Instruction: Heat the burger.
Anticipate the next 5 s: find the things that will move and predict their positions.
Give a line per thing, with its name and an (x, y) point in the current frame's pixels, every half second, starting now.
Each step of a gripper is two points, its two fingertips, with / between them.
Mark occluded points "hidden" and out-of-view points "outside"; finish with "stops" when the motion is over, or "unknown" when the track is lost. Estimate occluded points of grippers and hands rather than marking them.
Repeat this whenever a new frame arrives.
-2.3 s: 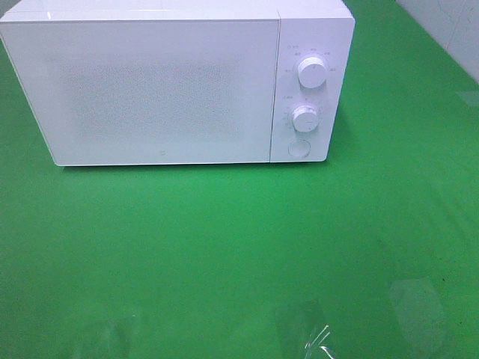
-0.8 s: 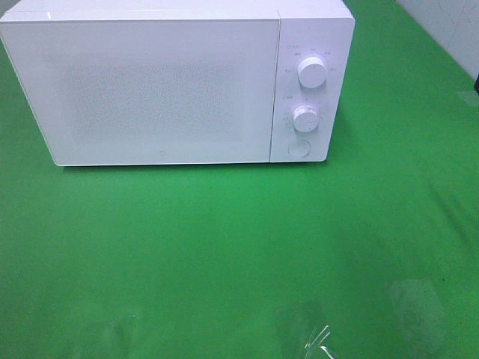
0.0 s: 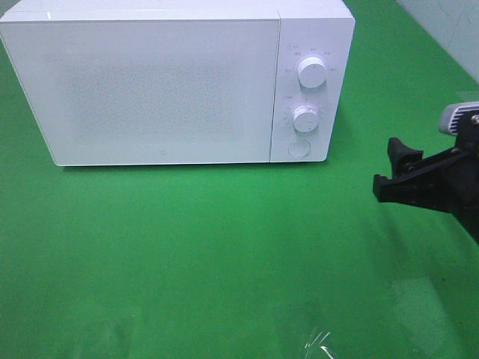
right gripper: (391, 141)/(396, 140) (321, 156)/(326, 154) (311, 144)/(316, 142) (324, 137)/(326, 142) (323, 151)/(323, 156) (313, 159)/(314, 164) (303, 150)/(303, 155) (300, 146)/(300, 151) (299, 144)/(299, 150) stops

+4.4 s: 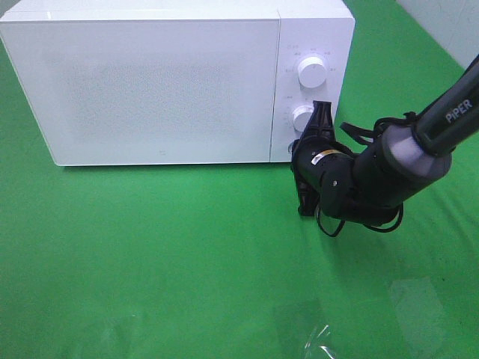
white microwave door: (148, 92) (148, 92) (125, 120) (96, 156) (52, 183) (43, 188) stops
right gripper: (296, 144)/(296, 150) (296, 144)/(296, 149) (295, 144)/(295, 149) (294, 144)/(294, 149) (297, 144)/(297, 149) (295, 156)/(297, 161) (287, 178)/(291, 182) (299, 209)/(304, 214) (321, 217)/(327, 221) (306, 201)/(315, 205) (271, 195)/(290, 201)

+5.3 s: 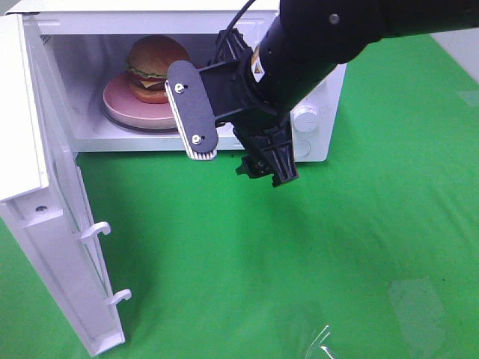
pink plate: (163, 96) (163, 96) (163, 96) (163, 96) (163, 97) (170, 98) (178, 104) (175, 122) (178, 139) (188, 152) (206, 159)
burger: (159, 70) (159, 70) (159, 70) (159, 70) (160, 70) (169, 71) (182, 76) (175, 90) (178, 105) (188, 115) (206, 118)
right gripper: (237, 171)/(256, 177) (217, 139)/(228, 155) (199, 118)/(202, 142) (187, 117)/(189, 144) (185, 119)/(187, 141) (185, 123)/(186, 132) (193, 129)/(194, 137) (205, 143)/(206, 150) (216, 159)/(218, 166) (232, 172)/(234, 180) (257, 181)/(259, 188)

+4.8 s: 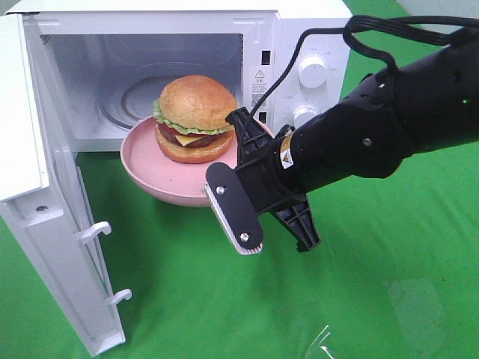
pink plate: (196, 158) (220, 160) (272, 173) (334, 187) (395, 194) (442, 194) (478, 209) (478, 217) hidden hidden hidden
burger: (196, 119) (221, 116) (272, 126) (334, 139) (397, 149) (449, 153) (478, 168) hidden hidden hidden hidden
right gripper: (244, 179)/(245, 187) (277, 183)/(278, 191) (337, 200)/(339, 208) (404, 216)/(406, 224) (457, 225)/(458, 233) (478, 228)/(478, 236) (478, 247)/(478, 255) (478, 241)/(478, 249) (478, 232)/(478, 240) (477, 235)/(477, 243) (464, 248)/(466, 256)

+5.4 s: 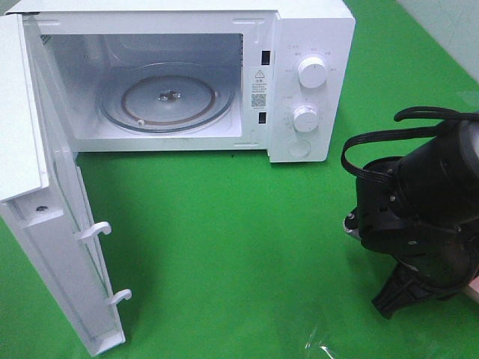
right gripper: (450, 259)/(451, 267) (455, 257)/(448, 277) (460, 256)/(445, 288) (468, 236)/(433, 266) (468, 251)/(415, 273) (478, 273)/(445, 284) outside outside outside outside outside

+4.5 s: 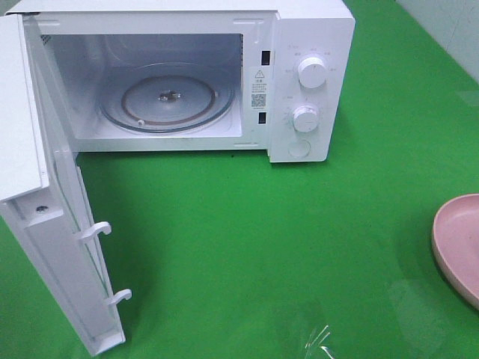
white microwave door: (43, 188) (43, 188) (43, 188) (43, 188) (43, 188) (43, 188) (43, 188) (43, 188) (59, 178) (99, 152) (138, 126)

